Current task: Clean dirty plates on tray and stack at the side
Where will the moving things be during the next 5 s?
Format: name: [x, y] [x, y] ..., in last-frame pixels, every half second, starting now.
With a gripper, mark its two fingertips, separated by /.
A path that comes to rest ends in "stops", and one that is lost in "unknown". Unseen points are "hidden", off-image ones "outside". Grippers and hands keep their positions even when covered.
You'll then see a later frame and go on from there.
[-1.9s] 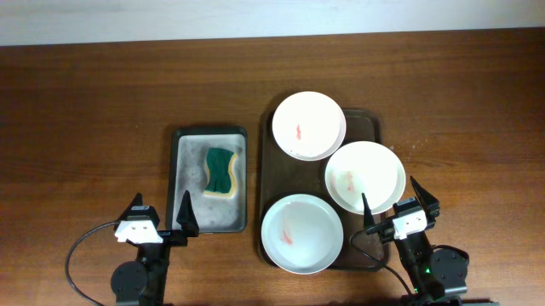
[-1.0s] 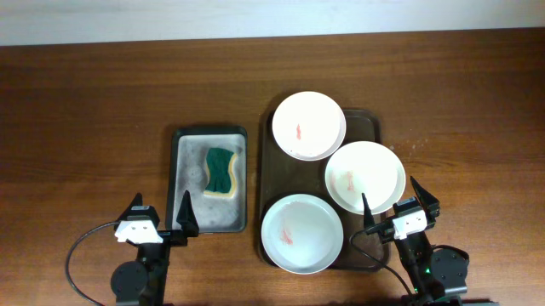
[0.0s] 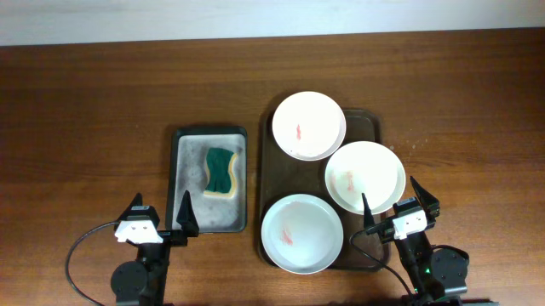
green and yellow sponge: [220, 173] [220, 173] [220, 173] [220, 173] [220, 174] [219, 176] [218, 180] [217, 184] [210, 175] [227, 174] [283, 197]
pale blue plate: [301, 234] [301, 234] [301, 234] [301, 234] [301, 234] [301, 234] [301, 234] [301, 234] [301, 234] [303, 218] [309, 209]
cream white plate: [364, 178] [364, 178] [364, 178] [364, 178] [364, 178] [364, 178] [364, 178] [364, 178] [364, 178] [367, 174] [373, 165]
robot's left gripper: [142, 195]/[185, 193] [142, 195]/[186, 193] [156, 186]/[201, 195] [159, 170]/[201, 163] [219, 178]/[224, 178] [199, 158]/[227, 155] [200, 157]/[230, 154] [219, 178]/[219, 178] [209, 159]/[209, 159] [229, 166]/[229, 166] [284, 190]/[284, 190]
robot's right gripper: [364, 194]/[408, 178] [364, 194]/[408, 178] [358, 202]/[402, 176] [355, 176]/[391, 159] [353, 187]/[385, 174] [353, 189]/[385, 176] [353, 190]/[385, 177] [366, 191]/[397, 186] [347, 232]/[363, 233] [339, 219]/[340, 219] [346, 209]/[347, 209]

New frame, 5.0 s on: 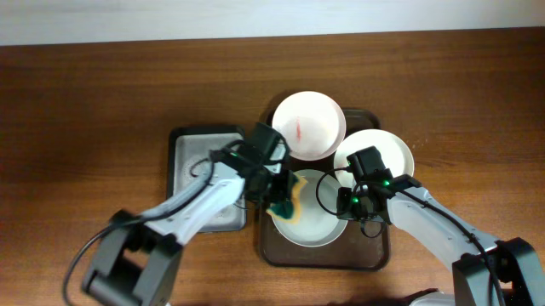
green and yellow sponge: [287, 199] [288, 208] [310, 187] [313, 181] [263, 188] [212, 196] [205, 196] stops
pale blue plate: [309, 208] [308, 209] [313, 196] [313, 195] [322, 193] [332, 191] [319, 178] [312, 172] [312, 172] [326, 165] [397, 130]
robot's left gripper: [290, 194]/[290, 194] [294, 209]/[294, 209] [320, 184]/[320, 184] [313, 174]/[313, 174] [262, 174]/[262, 174] [193, 187]/[213, 183] [169, 171]/[213, 161] stops
robot's right gripper: [346, 209]/[347, 209] [344, 211]/[345, 211] [349, 207]/[349, 207] [348, 205]/[348, 205] [347, 212]/[347, 212] [367, 182]/[367, 182] [356, 183]/[356, 183] [348, 170]/[348, 170] [342, 169]/[342, 169] [353, 162]/[353, 162] [396, 144]/[397, 144]

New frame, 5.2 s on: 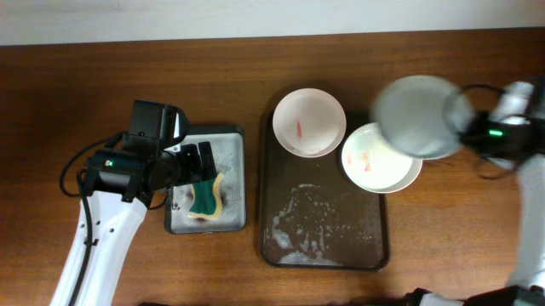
green and yellow sponge: [205, 196] [205, 196] [205, 196] [205, 196] [205, 196] [205, 196] [207, 196] [210, 195] [214, 193] [254, 193] [320, 192]
pale blue plate: [423, 116] [470, 172] stops
cream white plate: [381, 157] [381, 157] [375, 166] [368, 174] [325, 195] [321, 196] [319, 197] stops
robot's left gripper: [167, 171]/[211, 161] [166, 171]/[211, 161] [166, 171]/[211, 161] [166, 171]/[211, 161] [166, 171]/[211, 161] [169, 167]/[214, 157] [176, 171]/[219, 162] [208, 194]/[210, 194] [196, 186]/[219, 183] [232, 150]/[232, 150] [325, 190]/[325, 190]
robot's right gripper: [465, 135]/[465, 135] [496, 177]/[507, 193] [418, 140]/[435, 144] [419, 166]/[419, 166] [354, 182]/[366, 181] [353, 192]/[370, 190] [351, 196]/[351, 196] [356, 198]/[356, 198] stops

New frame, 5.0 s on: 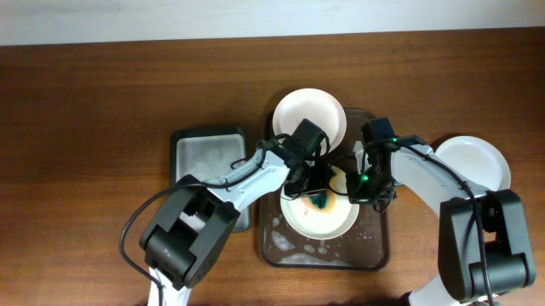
green and yellow sponge: [320, 192] [290, 201] [311, 212] [271, 182] [215, 171] [208, 176] [213, 184] stops
cream white plate: [319, 201] [314, 205] [314, 207] [307, 200] [339, 185] [351, 177] [358, 172] [361, 169] [360, 168] [361, 166] [427, 156]
robot's left gripper: [325, 190]/[325, 190] [290, 198]/[290, 198] [311, 212]/[311, 212] [271, 181]/[271, 181] [203, 148]/[203, 148] [189, 172]/[229, 166] stops
robot's right gripper: [355, 200]/[355, 200] [351, 201]/[351, 201] [351, 203]/[351, 203] [344, 201]/[344, 201] [374, 189]/[374, 189] [380, 180]/[380, 180] [381, 166]/[381, 166] [382, 164]/[383, 164] [382, 164]/[382, 164] [379, 159]/[379, 159] [498, 157]/[498, 157]

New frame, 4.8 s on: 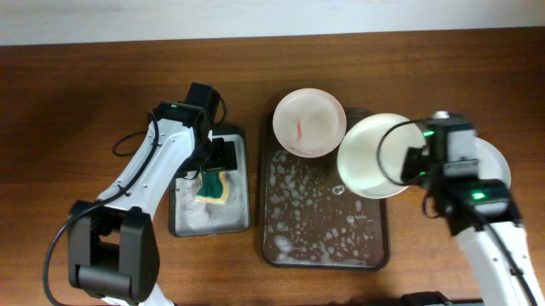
green and yellow sponge: [213, 184] [213, 184] [213, 184] [213, 184] [213, 184] [213, 184] [212, 186] [211, 190] [210, 198] [213, 191] [212, 193]
cream white plate: [381, 156] [474, 160] [471, 169] stops
pale pink plate: [309, 122] [309, 122] [311, 128] [322, 159] [331, 184] [331, 193] stops
small metal basin: [209, 181] [209, 181] [209, 181] [209, 181] [209, 181] [209, 181] [208, 183] [208, 186] [206, 193] stops
robot's left gripper: [189, 172]/[230, 166] [189, 172]/[229, 166] [189, 172]/[229, 166] [189, 173]/[229, 167] [189, 173]/[229, 167] [198, 183]/[237, 176] [192, 172]/[229, 168] [213, 193]/[213, 193] [196, 177]/[220, 174] [195, 170]/[219, 168] [213, 188]/[213, 188]
robot's right gripper: [424, 156]/[425, 156] [497, 176]/[505, 190] [340, 125]/[360, 122] [353, 140]/[353, 140] [364, 199]/[373, 203] [357, 184]/[372, 184] [364, 196]/[364, 196] stops

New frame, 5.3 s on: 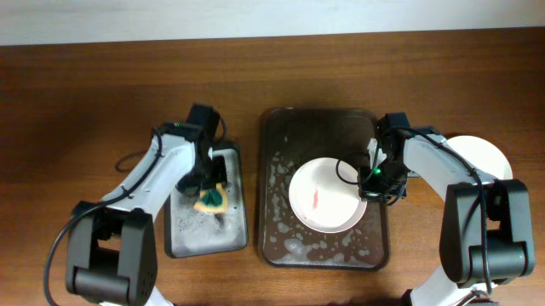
green and yellow sponge: [211, 194] [265, 158] [282, 180] [295, 195] [301, 192] [313, 196] [259, 175] [220, 188] [208, 200] stops
pale pink plate: [328, 195] [326, 192] [324, 196] [321, 197] [319, 194] [321, 196] [327, 190] [346, 181] [338, 185] [334, 178] [342, 165]
robot's left gripper: [211, 186]/[211, 186] [262, 153]/[262, 153] [335, 189]/[335, 189] [283, 193]/[283, 193] [334, 183]/[334, 183] [312, 193]/[312, 193] [276, 165]/[276, 165] [208, 180]/[208, 180] [189, 189]/[221, 179] [181, 182]/[222, 168] [181, 182]/[222, 168]
robot's right gripper: [363, 199]/[364, 199] [361, 195]/[361, 195] [361, 196]/[362, 196] [354, 198]/[354, 198] [361, 199]/[361, 199] [357, 199]/[358, 199] [359, 200]/[359, 200] [387, 182]/[387, 182] [385, 180]/[385, 180] [370, 170]/[370, 170] [379, 162]/[379, 162]

